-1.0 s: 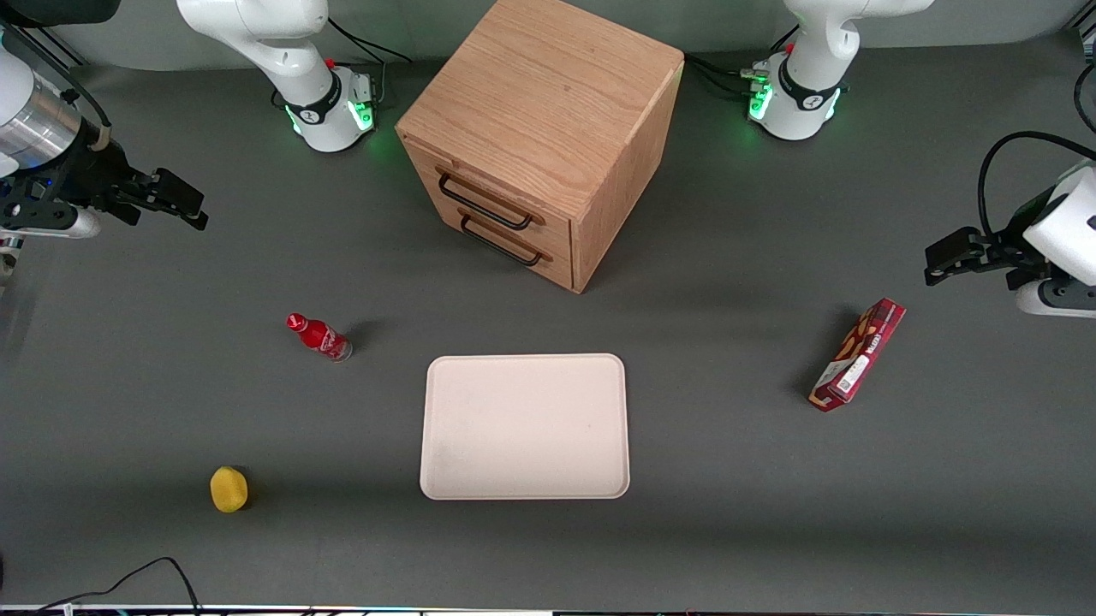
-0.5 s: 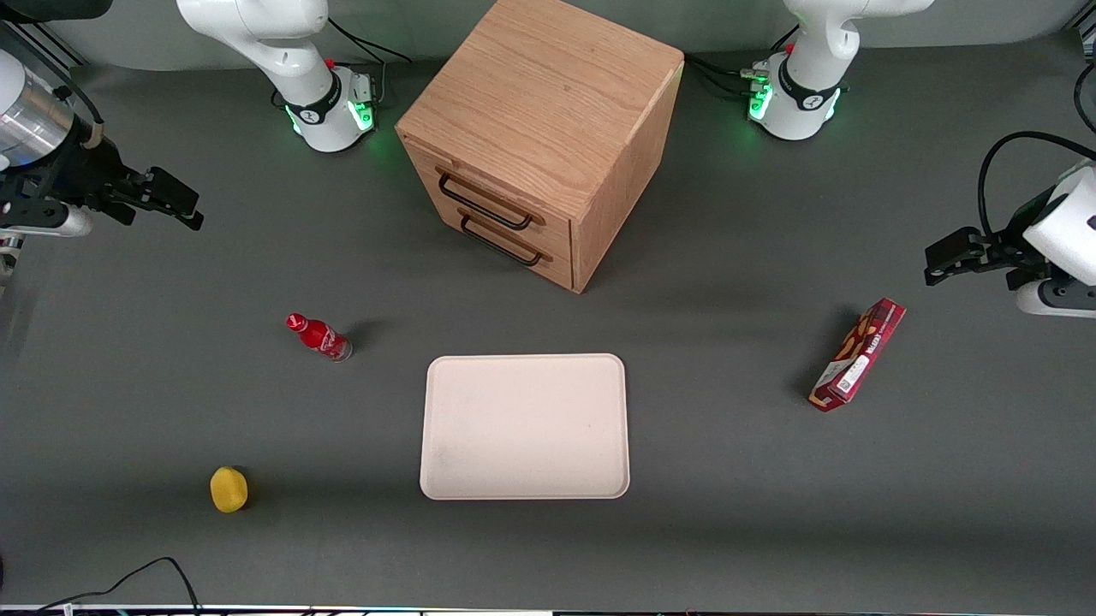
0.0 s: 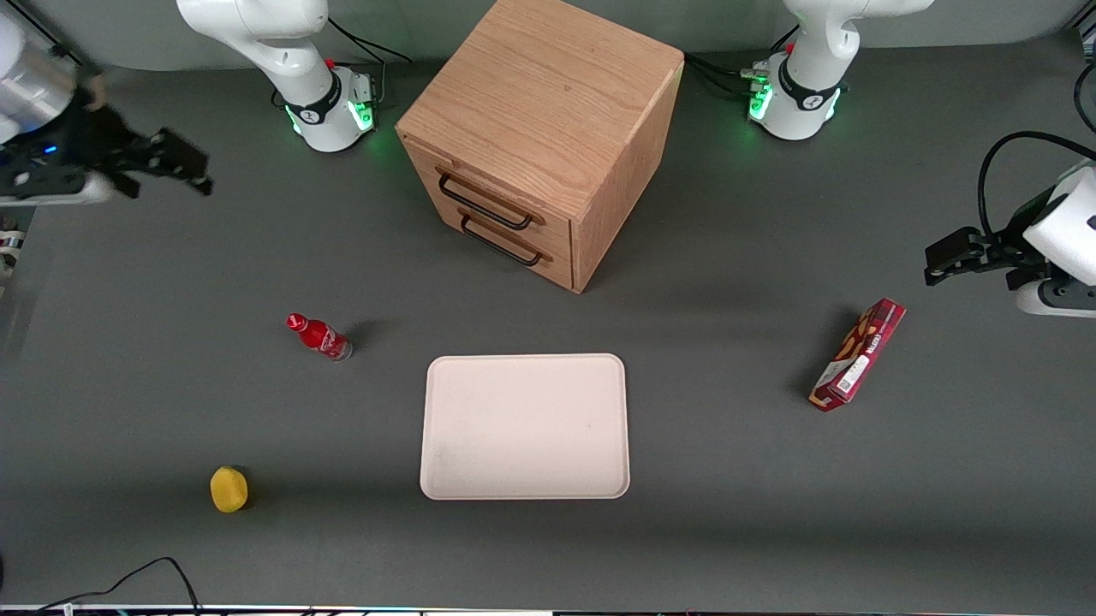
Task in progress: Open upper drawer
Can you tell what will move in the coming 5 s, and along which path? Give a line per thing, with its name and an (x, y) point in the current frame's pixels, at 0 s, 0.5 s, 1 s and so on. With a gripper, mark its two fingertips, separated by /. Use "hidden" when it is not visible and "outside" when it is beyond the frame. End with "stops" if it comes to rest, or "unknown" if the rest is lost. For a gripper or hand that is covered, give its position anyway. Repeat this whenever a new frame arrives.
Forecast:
wooden upper drawer with black handle: (531, 145) (531, 145) (531, 145) (531, 145) (531, 145) (531, 145) (531, 145) (531, 146) (525, 154) (510, 175) (494, 197)
gripper: (140, 194)/(206, 192) (284, 166)/(348, 140) (333, 212)/(375, 158) (404, 231)/(435, 176) (430, 246)/(459, 198) (451, 245)/(479, 199) (455, 244)/(483, 198) (455, 246)/(483, 202) (447, 258)/(475, 214) (437, 286)/(466, 243) (419, 312)/(449, 270)

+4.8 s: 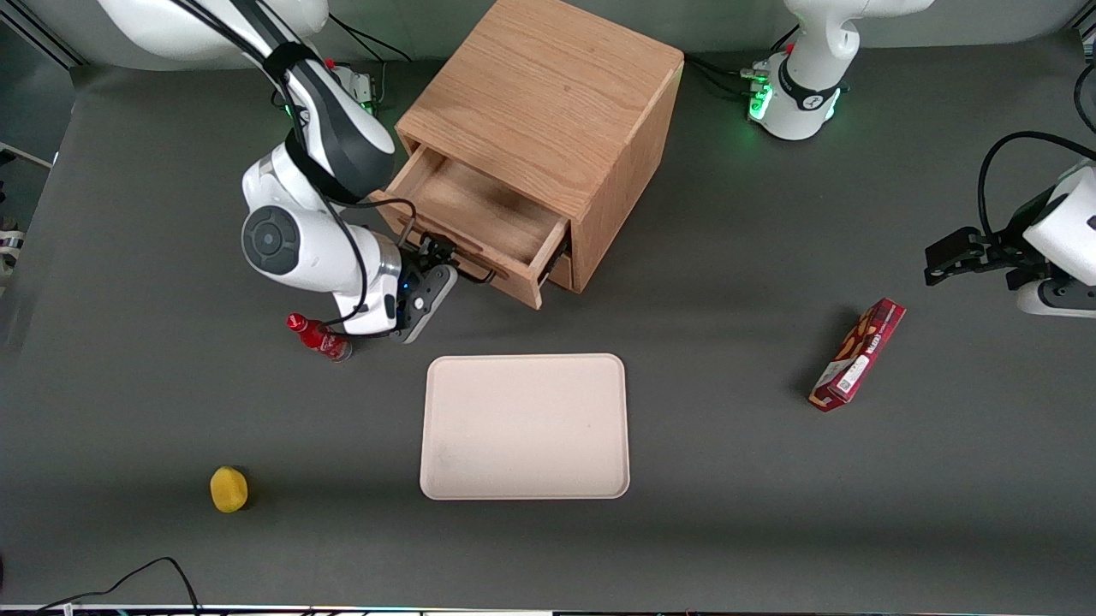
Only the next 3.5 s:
wooden upper drawer with black handle: (498, 192) (487, 207) (475, 223) (463, 241) (452, 255) stops
gripper: (425, 306)/(455, 263) (405, 324)/(435, 281) (391, 339)/(420, 295) (373, 359)/(402, 314) (350, 370)/(378, 323) (321, 375)/(354, 323) (257, 284)/(316, 242) (192, 224)/(260, 216)

